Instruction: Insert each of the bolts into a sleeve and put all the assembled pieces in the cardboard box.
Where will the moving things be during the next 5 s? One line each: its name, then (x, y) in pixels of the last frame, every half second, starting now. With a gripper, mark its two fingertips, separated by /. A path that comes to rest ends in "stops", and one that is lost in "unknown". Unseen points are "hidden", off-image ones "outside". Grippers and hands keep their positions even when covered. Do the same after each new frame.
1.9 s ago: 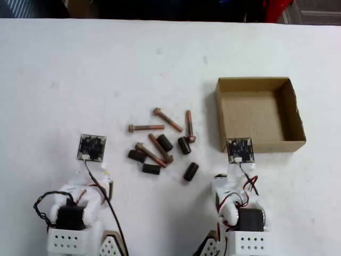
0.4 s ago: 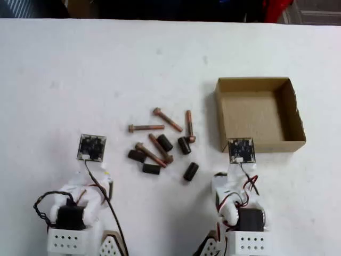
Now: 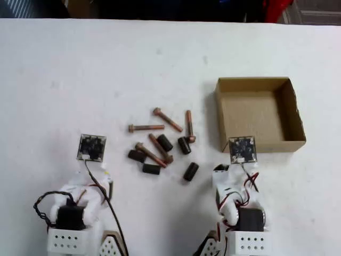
right gripper: (231, 162)/(236, 162) (230, 162)/(234, 160) (231, 158)/(236, 155) (232, 142)/(248, 143) (223, 137)/(242, 133) (201, 140)/(218, 131) (186, 142)/(201, 133) (183, 143)/(197, 135) (181, 145)/(196, 137) (180, 147)/(194, 139) (181, 147)/(194, 139)

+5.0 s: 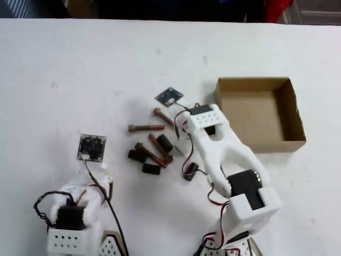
black sleeve: hidden hidden hidden hidden hidden hidden hidden hidden (200, 158) (194, 151) hidden
right gripper: (181, 147)/(194, 139) (178, 148)/(190, 141) (179, 147)/(188, 142) (179, 146)/(187, 141) (179, 142)/(188, 138) (183, 138)/(192, 133) (190, 139)/(199, 134) (192, 148)/(202, 142) (194, 156)/(204, 150) (189, 152)/(200, 146) (189, 156)/(199, 150)

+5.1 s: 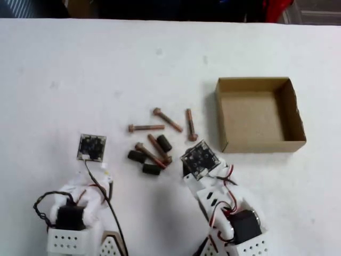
copper-colored bolt: (146, 128) (146, 128) (146, 128) (146, 128) (146, 128) (146, 128) (146, 127) (146, 125) (145, 121) (134, 126) (109, 146)
left gripper: (96, 164)/(100, 164) (85, 139)/(88, 141) (75, 124)/(79, 126) (82, 123)/(86, 126) (116, 124)/(119, 134) (136, 118)/(137, 133) (141, 116)/(142, 128) (141, 120)/(142, 128) (140, 119)/(141, 124) (128, 124)/(129, 129) (100, 144)/(100, 149)

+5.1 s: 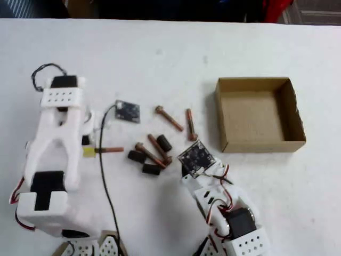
copper-colored bolt: (104, 150) (106, 154) (107, 155) stops
left gripper: (95, 148)/(95, 153) (97, 151)/(97, 156) (99, 151)/(99, 159) (103, 139)/(106, 149) (111, 121)/(119, 130) (99, 115)/(116, 115) (96, 142)/(112, 140) (96, 149)/(111, 144) (96, 155)/(109, 147) (96, 159)/(107, 150) (97, 158)/(104, 152)

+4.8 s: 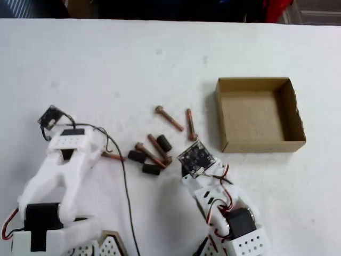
black sleeve: hidden hidden (186, 150) (178, 150) (173, 146) (162, 142) (156, 139) (156, 138) hidden hidden hidden
copper-colored bolt: (107, 155) (104, 159) (100, 161) (107, 148) (103, 116) (104, 92) (129, 91) (143, 100) (147, 110) (149, 120) (151, 130)
left gripper: (96, 158)/(105, 150) (97, 158)/(102, 154) (95, 157)/(100, 155) (103, 139)/(110, 139) (100, 109)/(108, 108) (99, 86)/(109, 84) (123, 85)/(135, 84) (136, 94)/(149, 95) (141, 104)/(153, 106) (143, 115)/(156, 117) (145, 125)/(158, 128)
right gripper: (187, 157)/(197, 151) (187, 157)/(197, 151) (183, 153)/(192, 148) (173, 152)/(183, 145) (167, 146)/(177, 140) (155, 142)/(165, 135) (149, 139)/(159, 132) stops

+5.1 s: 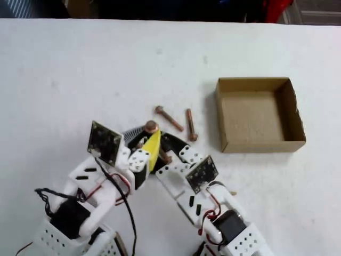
black sleeve: hidden hidden hidden hidden (173, 143) (185, 143) (206, 134) (226, 120) (244, 107) (242, 103) (238, 104)
copper-colored bolt: (152, 132) (152, 135) (153, 138) (157, 139) (168, 138) (184, 137) (205, 127) (225, 115) (243, 105) (242, 102) (238, 103)
left gripper: (146, 127)/(159, 131) (143, 124)/(162, 130) (141, 121)/(165, 129) (132, 121)/(155, 128) (115, 123)/(126, 126) (91, 127)/(94, 128) (75, 133)/(78, 134) (85, 141)/(89, 142) (94, 151)/(99, 152) (96, 154)/(101, 155) (97, 156)/(102, 157)
right gripper: (148, 141)/(158, 133) (148, 141)/(159, 134) (148, 142)/(159, 134) (152, 142)/(164, 134) (163, 141)/(175, 134) (178, 140)/(190, 134) (199, 130)/(212, 126) (219, 119)/(232, 116) (238, 109)/(250, 107) (238, 105)/(248, 104) (234, 107)/(244, 105)

